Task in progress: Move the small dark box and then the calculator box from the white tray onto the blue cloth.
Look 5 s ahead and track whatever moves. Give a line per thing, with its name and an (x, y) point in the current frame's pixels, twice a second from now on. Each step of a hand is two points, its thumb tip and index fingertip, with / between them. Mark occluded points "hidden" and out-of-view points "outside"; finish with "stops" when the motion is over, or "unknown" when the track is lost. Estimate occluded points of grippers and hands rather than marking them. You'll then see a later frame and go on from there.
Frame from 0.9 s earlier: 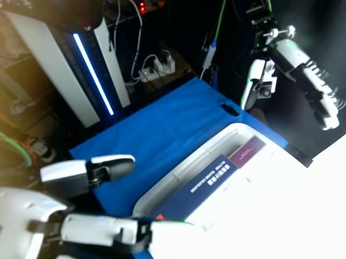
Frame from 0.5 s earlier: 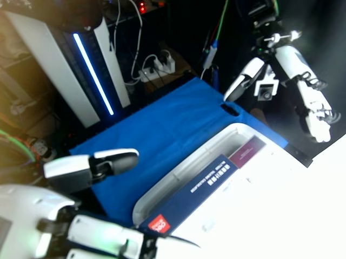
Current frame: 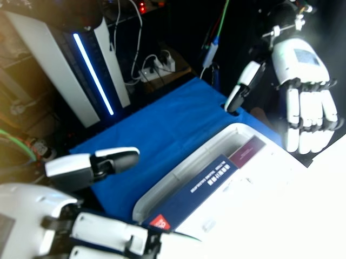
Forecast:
small maroon and white box: (249, 158) (249, 158) (249, 158) (247, 156) (251, 145) (242, 119) (218, 102) (199, 101) (193, 101) stops
left robot hand: (139, 155)/(202, 248) (141, 153)/(204, 243) (140, 152)/(204, 244) (140, 151)/(206, 240) (140, 149)/(207, 237) (140, 147)/(210, 233) (140, 146)/(210, 227) (139, 146)/(209, 225) (139, 147)/(208, 223) (141, 148)/(209, 218) (141, 153)/(209, 225)
right robot hand: (227, 112)/(291, 151) (231, 125)/(292, 169) (226, 134)/(274, 177) (237, 141)/(255, 162) (249, 129)/(268, 147) (243, 102)/(260, 121) (222, 87)/(232, 107) (205, 87)/(210, 107) (196, 88)/(202, 110) (191, 87)/(202, 116) (186, 82)/(206, 119)

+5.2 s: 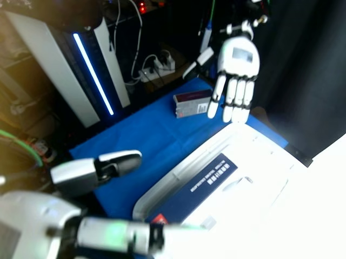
navy and white calculator box: (191, 200) (191, 200) (191, 200) (189, 200) (185, 189) (176, 153) (159, 140) (150, 140) (145, 146) (144, 152) (144, 154)
left robot hand: (141, 158)/(209, 236) (168, 168)/(248, 242) (176, 176)/(256, 240) (167, 196)/(197, 216) (160, 185)/(193, 199) (142, 155)/(183, 156) (125, 139)/(175, 148) (117, 136)/(165, 145) (115, 142)/(160, 154) (120, 143)/(163, 158) (127, 134)/(171, 150)
right robot hand: (184, 78)/(210, 118) (206, 86)/(252, 116) (209, 83)/(271, 115) (210, 81)/(272, 112) (213, 83)/(281, 113) (224, 89)/(295, 115) (231, 86)/(304, 107) (229, 84)/(301, 105) (226, 82)/(296, 104) stops

